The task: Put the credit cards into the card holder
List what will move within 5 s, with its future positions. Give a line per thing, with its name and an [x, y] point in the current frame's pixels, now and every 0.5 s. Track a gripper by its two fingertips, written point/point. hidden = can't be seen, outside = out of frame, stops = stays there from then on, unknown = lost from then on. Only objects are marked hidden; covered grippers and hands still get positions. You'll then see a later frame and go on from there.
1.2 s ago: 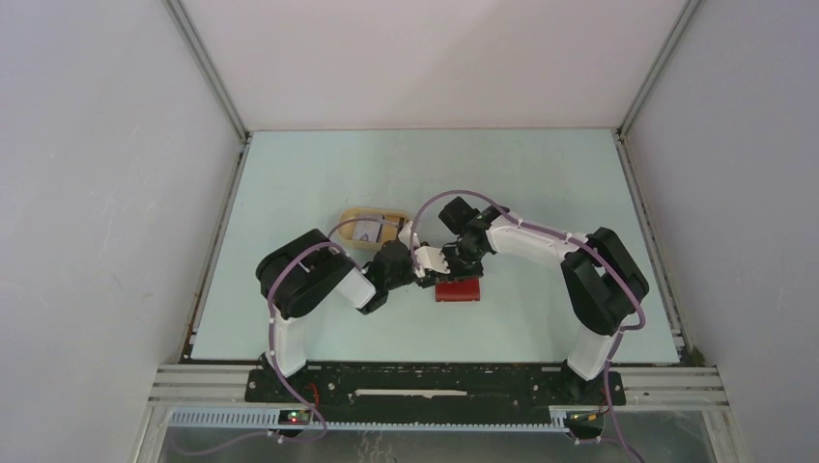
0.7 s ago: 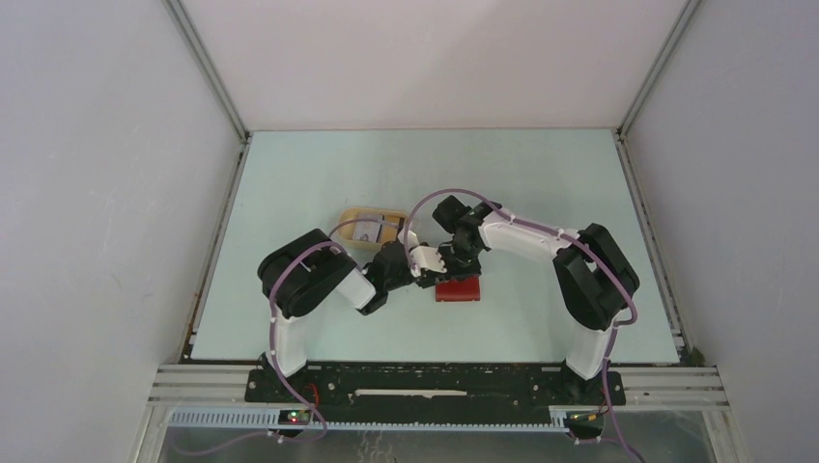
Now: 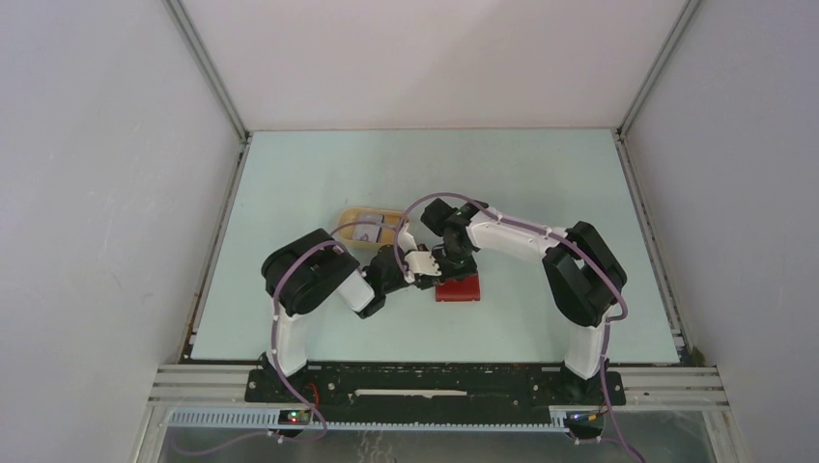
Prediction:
robot's left gripper: [457, 274]/[457, 274] [456, 274]/[456, 274] [455, 273]/[455, 273] [443, 274]/[448, 273] [370, 240]/[398, 249] [301, 215]/[340, 223] [281, 215]/[316, 214] [283, 223]/[318, 225] [286, 226]/[320, 229] [288, 228]/[322, 231] unknown
robot's right gripper: [459, 280]/[459, 280] [459, 281]/[459, 281] [467, 298]/[459, 277] [475, 286]/[469, 254] [520, 223]/[545, 191] [530, 210]/[558, 187] [540, 200]/[570, 182] stops

